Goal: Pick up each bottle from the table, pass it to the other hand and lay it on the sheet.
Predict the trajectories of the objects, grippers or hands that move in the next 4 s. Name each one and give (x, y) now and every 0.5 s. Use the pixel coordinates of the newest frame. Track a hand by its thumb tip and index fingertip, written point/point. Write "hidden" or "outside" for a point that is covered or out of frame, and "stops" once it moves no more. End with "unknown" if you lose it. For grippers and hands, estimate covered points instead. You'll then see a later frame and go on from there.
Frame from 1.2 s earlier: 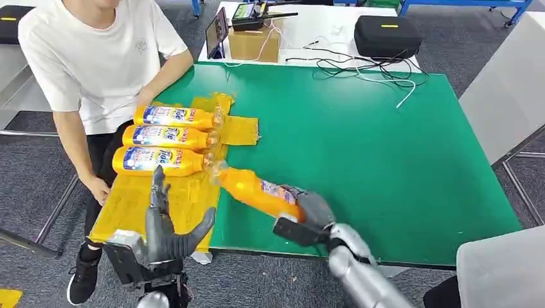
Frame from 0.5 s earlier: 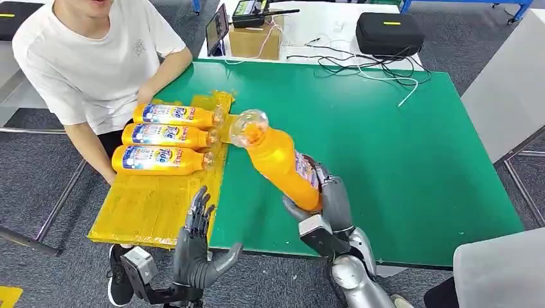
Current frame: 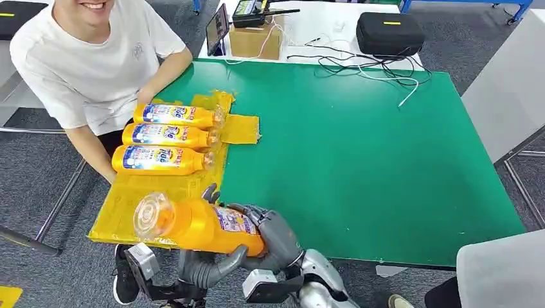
orange detergent bottle: (202, 225) (198, 225) (200, 219) (209, 216) (212, 211) (188, 201) (182, 194) (186, 191) (186, 191)
white handheld device: hidden hidden hidden hidden (462, 227) (439, 207) (474, 167) (533, 123) hidden
left robot hand: (244, 248)/(214, 185) (238, 243)/(224, 195) (235, 239)/(215, 196) (219, 234)/(213, 194) (205, 226)/(208, 191) (198, 209)/(189, 181) (200, 201)/(189, 174) (212, 201)/(200, 167) (230, 208)/(211, 153)
right robot hand: (236, 255)/(218, 207) (232, 258)/(217, 207) (220, 271)/(221, 198) (251, 270)/(251, 199) (280, 266)/(280, 199) (298, 253)/(301, 197) (308, 246)/(311, 195) stops
seated person's left hand (as seen in image): (124, 184)/(122, 198) (125, 183)/(123, 197) (130, 173)/(130, 186) (135, 163)/(136, 176) (139, 148)/(141, 161) (137, 107)/(141, 121) (164, 69)/(168, 74) (204, 42)/(205, 33) (210, 43)/(213, 34)
human hand with red bracelet: outside outside outside outside (454, 198)/(420, 212) (423, 170)/(396, 180) (457, 134)/(431, 142) (519, 102)/(491, 107) outside

